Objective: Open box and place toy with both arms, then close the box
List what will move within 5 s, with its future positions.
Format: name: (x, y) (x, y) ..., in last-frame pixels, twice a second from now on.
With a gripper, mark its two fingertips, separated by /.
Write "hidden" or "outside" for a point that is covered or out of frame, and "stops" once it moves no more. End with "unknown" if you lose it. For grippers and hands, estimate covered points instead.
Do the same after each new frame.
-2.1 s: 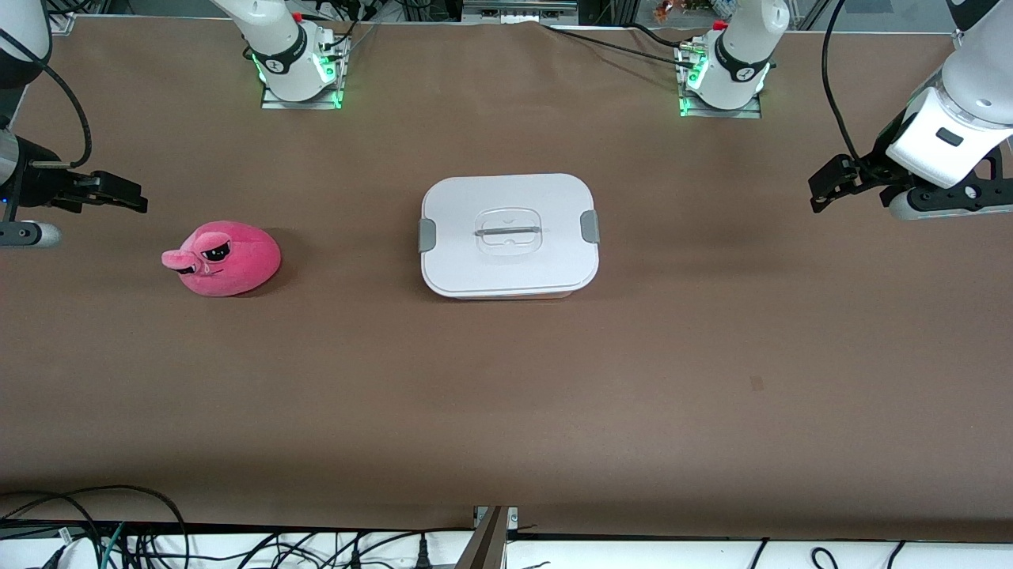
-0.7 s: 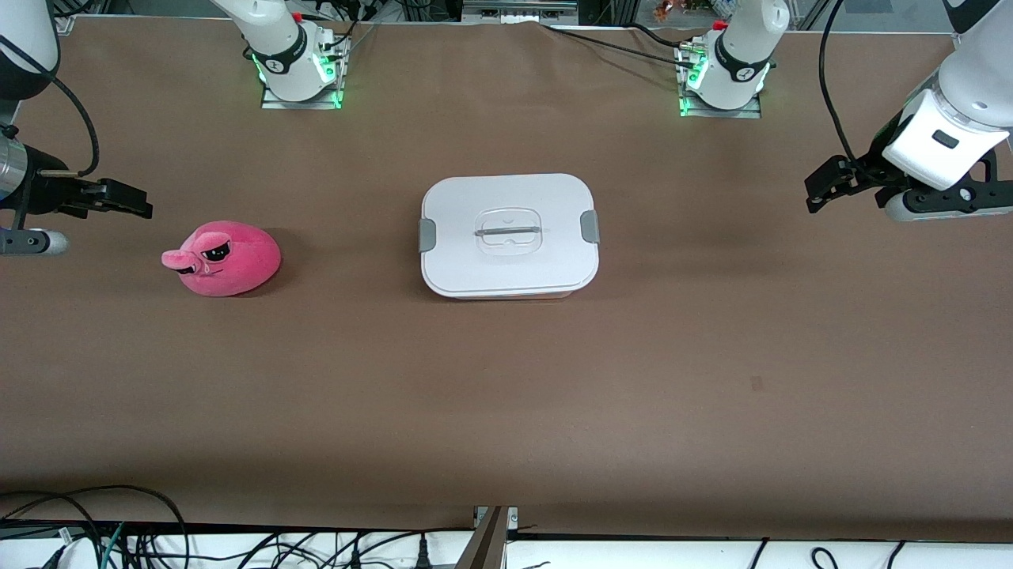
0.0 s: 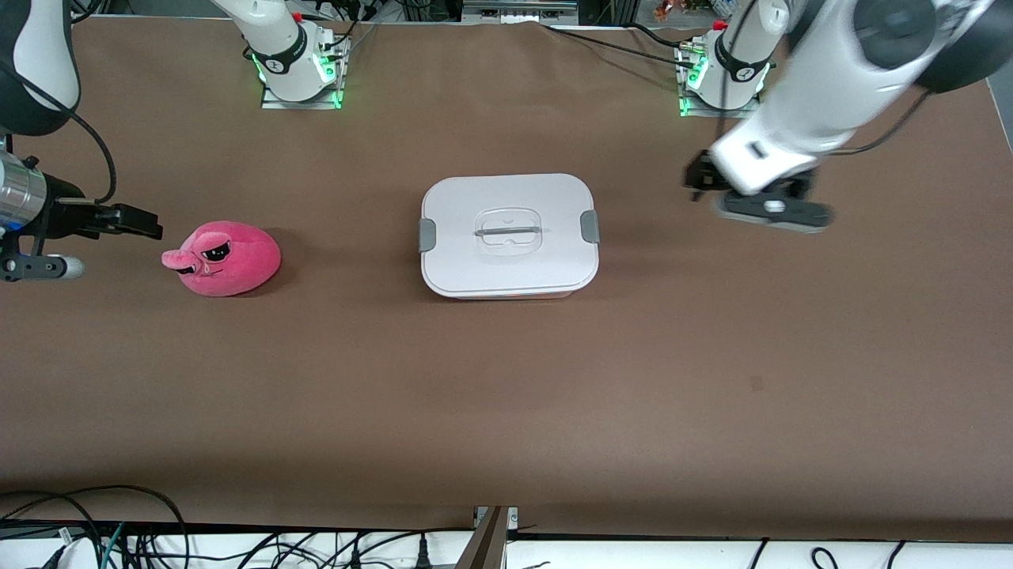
white lid with grey clips: (508, 236) (508, 236) (508, 236) (508, 236) (507, 236) (534, 229) (577, 219) (696, 228) (762, 254) stops
pink plush toy: (225, 258) (225, 258) (225, 258) (225, 258) (225, 258) (228, 260) (234, 264) (237, 273) (237, 254) (288, 247) (346, 243)
robot's left gripper: (697, 196)/(756, 206) (584, 179)/(621, 217) (514, 185)/(532, 226) (512, 203)/(518, 245) (511, 223)/(513, 236) (510, 216)/(511, 219) (573, 205)/(574, 209) (696, 221)/(697, 225) (782, 252)/(782, 256) (777, 260)/(777, 264) (776, 259)/(775, 263)
robot's right gripper: (101, 233)/(158, 233) (132, 253)/(184, 253) (139, 248)/(189, 239) (151, 228)/(197, 215) (154, 232)/(197, 216) (167, 249)/(210, 234) (197, 264)/(222, 255) (213, 271)/(219, 268) (209, 255)/(213, 252) (268, 229)/(272, 226) (349, 211)/(353, 207)

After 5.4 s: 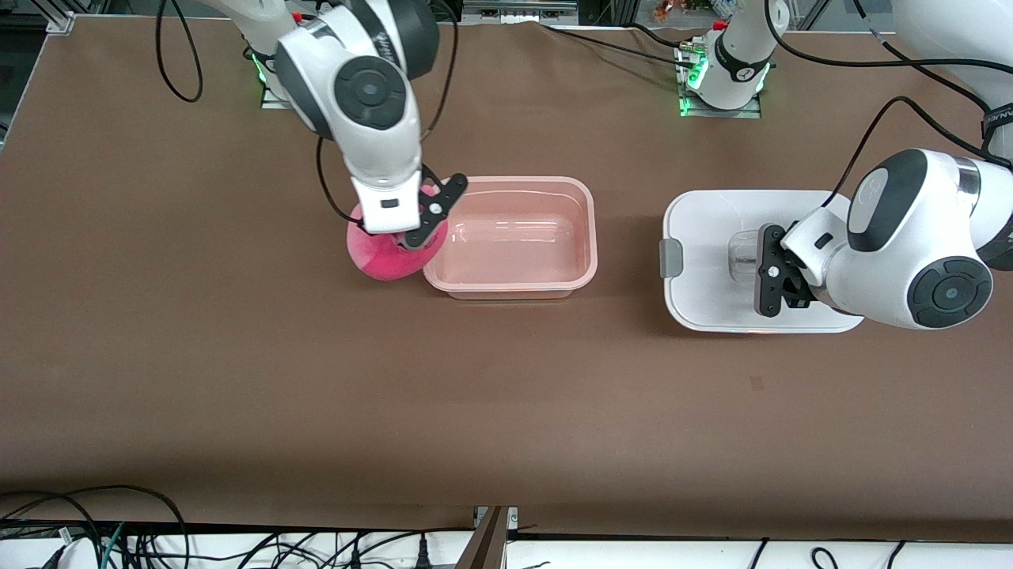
white lid with grey clips: (766, 261) (766, 261) (766, 261) (718, 254) (629, 241) (559, 232) (526, 231) (510, 234) stops
pink plush toy: (396, 239) (442, 240) (488, 241) hidden hidden hidden hidden hidden hidden hidden hidden
robot's left gripper: (775, 259)/(775, 263) (775, 259)/(775, 263) (774, 259)/(774, 263) (771, 258)/(770, 262) (675, 238)/(675, 242) (551, 219)/(551, 223) (519, 220)/(519, 223) (510, 228)/(510, 232) stops
robot's right gripper: (394, 219)/(397, 215) (442, 223)/(453, 213) (430, 191)/(476, 164) (302, 231)/(365, 214) (144, 269)/(206, 270) (92, 245)/(150, 255) (94, 222)/(152, 231) (97, 204)/(156, 213) (112, 210)/(171, 217) (115, 213)/(173, 220) (113, 219)/(171, 226)

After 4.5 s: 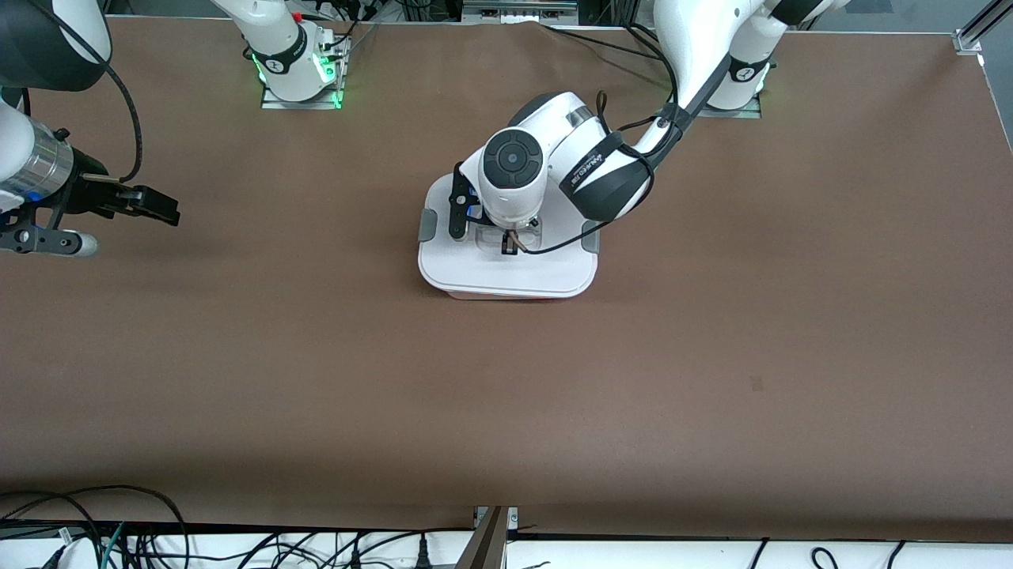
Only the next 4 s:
robot's left gripper: (511, 228)/(511, 231) (515, 227)/(515, 231) (514, 225)/(514, 228) (512, 222)/(512, 226) (513, 216)/(514, 233) (550, 194)/(564, 243) (670, 187)/(716, 232) (777, 213)/(840, 238) (836, 210)/(903, 213)
robot's right gripper: (115, 213)/(173, 220) (113, 219)/(171, 226) (117, 223)/(175, 229) (118, 225)/(176, 232) (120, 227)/(177, 233) (119, 227)/(177, 234) (118, 228)/(175, 234) (99, 229)/(159, 237) (83, 229)/(144, 237)

